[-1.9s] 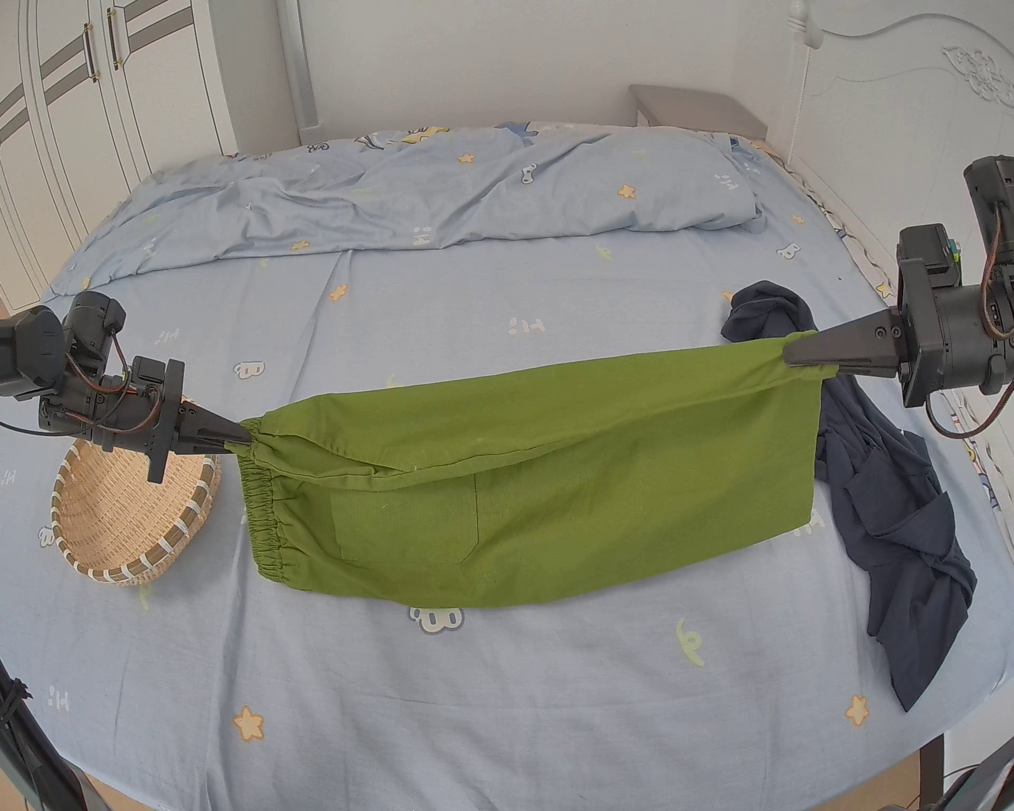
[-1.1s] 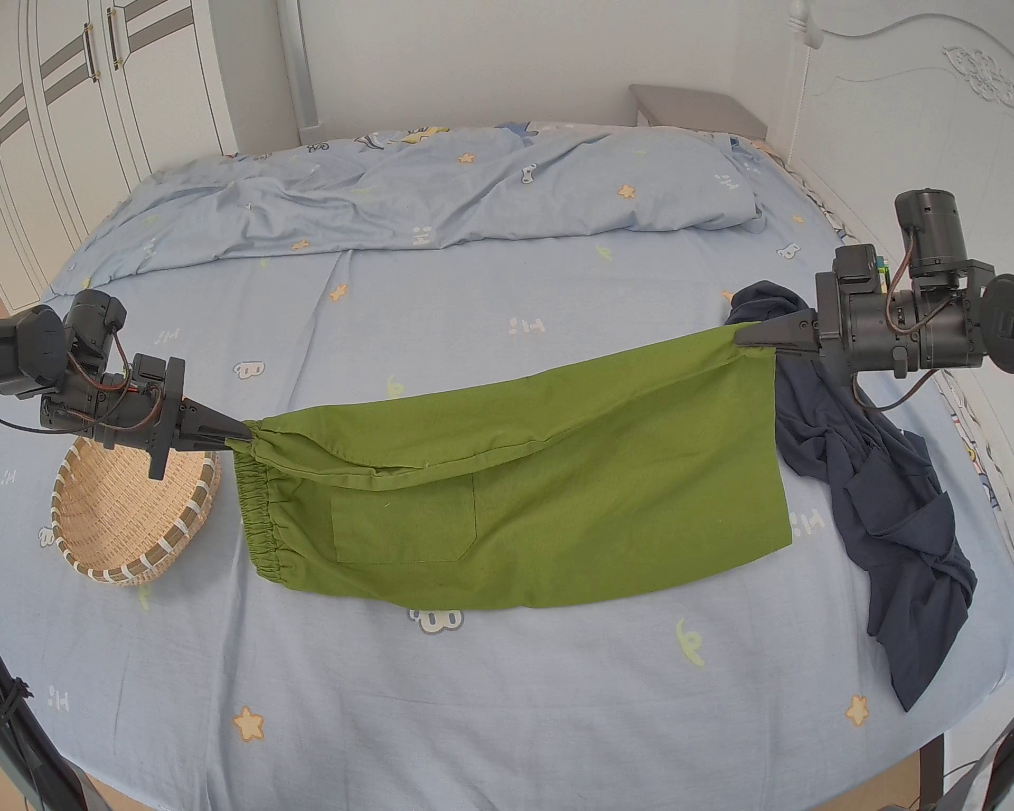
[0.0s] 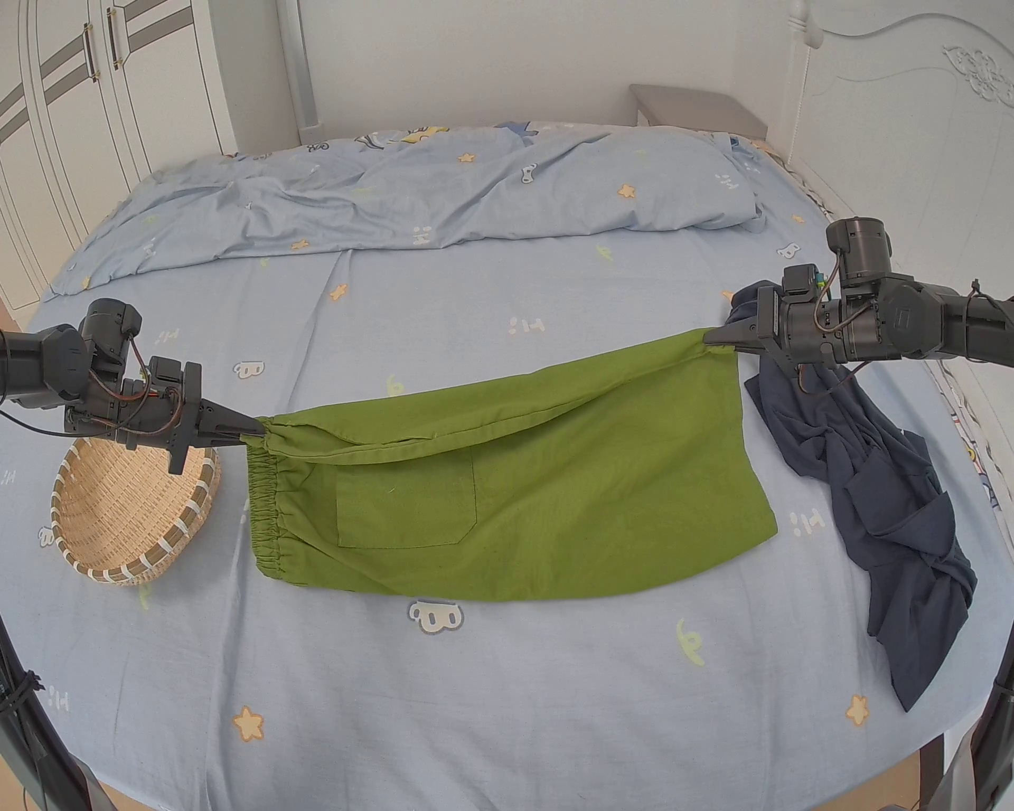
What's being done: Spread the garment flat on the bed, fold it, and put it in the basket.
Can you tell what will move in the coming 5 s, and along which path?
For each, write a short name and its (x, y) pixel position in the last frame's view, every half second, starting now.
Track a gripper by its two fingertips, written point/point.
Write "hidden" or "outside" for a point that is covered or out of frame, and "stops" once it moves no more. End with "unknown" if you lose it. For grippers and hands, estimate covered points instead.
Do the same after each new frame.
robot's left gripper: (254, 431)/(256, 425) (263, 424)/(265, 418) (257, 444)/(282, 386) (287, 415)/(310, 351) (302, 394)/(320, 329) (279, 450)/(302, 389) (250, 514)/(281, 476) (273, 521)/(310, 490) (284, 521)/(324, 489) (308, 511)/(324, 495) (306, 487)/(312, 481)
robot's right gripper: (704, 341)/(707, 344) (708, 352)/(711, 355) (683, 342)/(719, 374) (686, 360)/(723, 393) (716, 369)/(751, 403) (735, 375)/(766, 409) (738, 385)/(768, 419) (735, 388)/(766, 420) (733, 389)/(764, 422) (733, 391)/(765, 424) (740, 439)/(775, 471)

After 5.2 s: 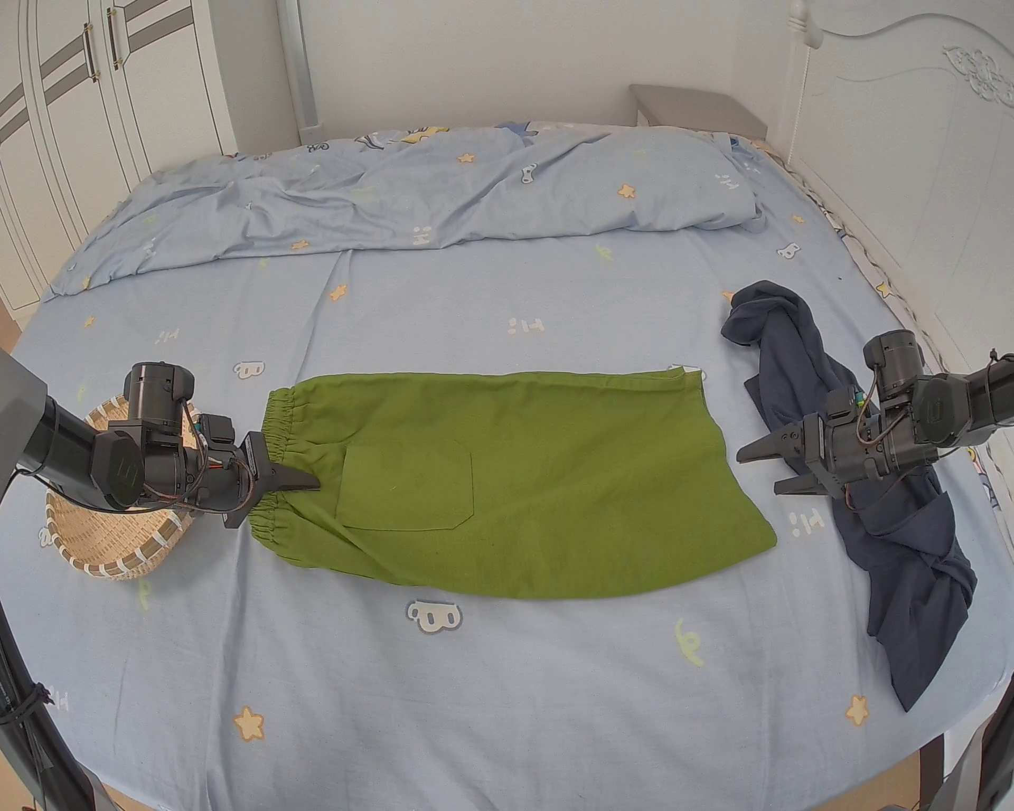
green shorts: (505, 482) (506, 482) (507, 480) (508, 485) (512, 538) (511, 618) (496, 653) (472, 658) (414, 652) (426, 651) (464, 645)
robot's left gripper: (306, 484)/(311, 477) (309, 483)/(314, 477) (308, 482)/(314, 475) (305, 486)/(310, 479) (286, 533)/(291, 527) (276, 653)/(282, 649) (271, 676)/(277, 672) (236, 662)/(244, 659) (162, 612)/(169, 611) (206, 600)/(216, 601) (319, 578)/(333, 584)
robot's right gripper: (735, 459)/(771, 489) (702, 491)/(740, 517) (708, 497)/(727, 521) (729, 509)/(732, 513) (764, 546)/(766, 549) (765, 664)/(767, 665) (749, 693)/(768, 700) (791, 568)/(811, 586) (815, 526)/(833, 544) (812, 534)/(829, 550) (810, 536)/(827, 552)

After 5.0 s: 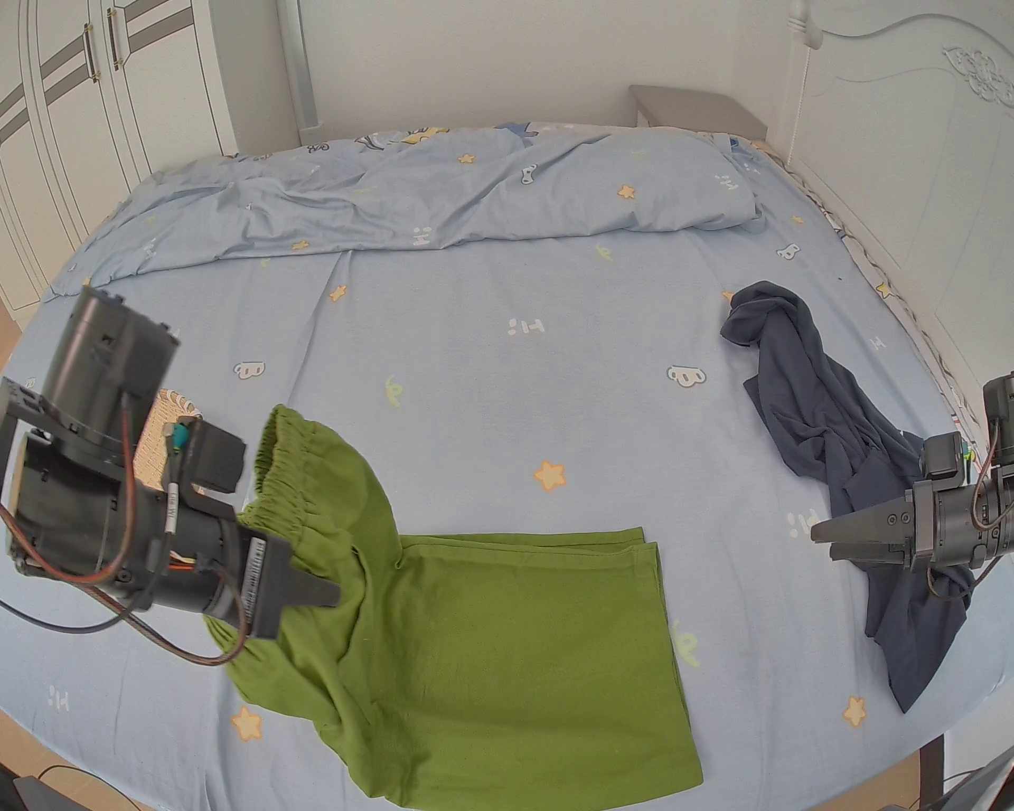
green shorts: (464, 645) (521, 653) (535, 661) (535, 666) (535, 670) (535, 670) (536, 670) (538, 670) (510, 662) (474, 651) (424, 590)
robot's left gripper: (319, 578)/(333, 584) (474, 619)/(491, 625) (548, 637)/(566, 641) (552, 629)/(676, 645) (460, 610)/(557, 585) (378, 639)/(432, 610) (388, 661)/(442, 630) (435, 687)/(493, 657) (465, 668)/(470, 665) (418, 633)/(423, 630) (380, 545)/(385, 541)
robot's right gripper: (810, 536)/(827, 552) (800, 545)/(821, 559) (793, 555)/(816, 567) (794, 553)/(817, 565) (797, 550)/(819, 562) (801, 555)/(819, 563) (799, 559)/(818, 565) stops

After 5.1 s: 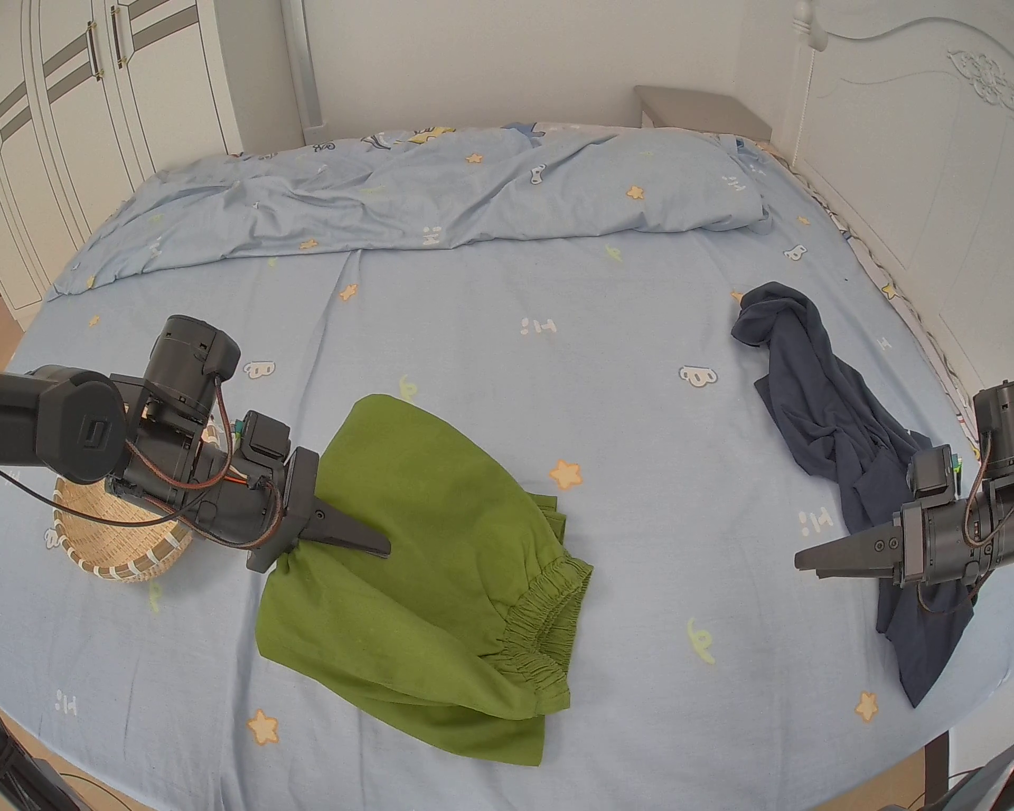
green shorts: (417, 580) (418, 580) (405, 578) (350, 510) (284, 425) (243, 404) (240, 466) stops
round wicker basket: (138, 485) (184, 493) (222, 502) stops
robot's left gripper: (378, 542)/(383, 539) (378, 541)/(383, 537) (373, 542)/(378, 539) (358, 479)/(363, 478) (272, 347)/(276, 344) (187, 338)/(190, 335) (185, 479)/(188, 475) (197, 521)/(201, 517) (157, 530)/(202, 482) (106, 494)/(157, 444) (41, 567)/(69, 541)
robot's right gripper: (794, 564)/(814, 570) (793, 565)/(813, 571) (793, 565)/(813, 571) (793, 561)/(814, 567) (791, 564)/(812, 569) (792, 564)/(812, 569) (793, 569)/(811, 571) (796, 569)/(813, 571) (795, 571)/(813, 572) (795, 592)/(816, 583) (885, 677)/(908, 618)

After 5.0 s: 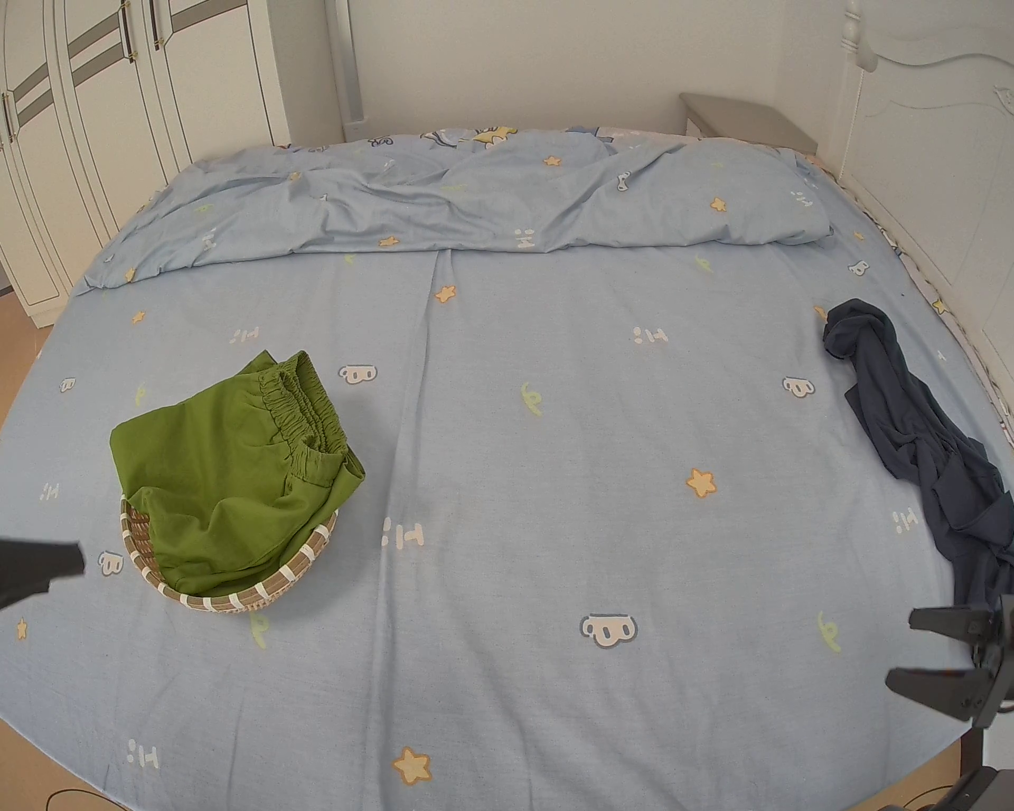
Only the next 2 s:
robot's left gripper: (41, 567)/(69, 541) (52, 745)/(81, 758) (31, 675)/(84, 708) (43, 679)/(114, 717) (43, 679)/(114, 717)
robot's right gripper: (885, 677)/(908, 618) (921, 756)/(952, 688) (922, 738)/(961, 683) (951, 684)/(1004, 641) (957, 677)/(1009, 641)

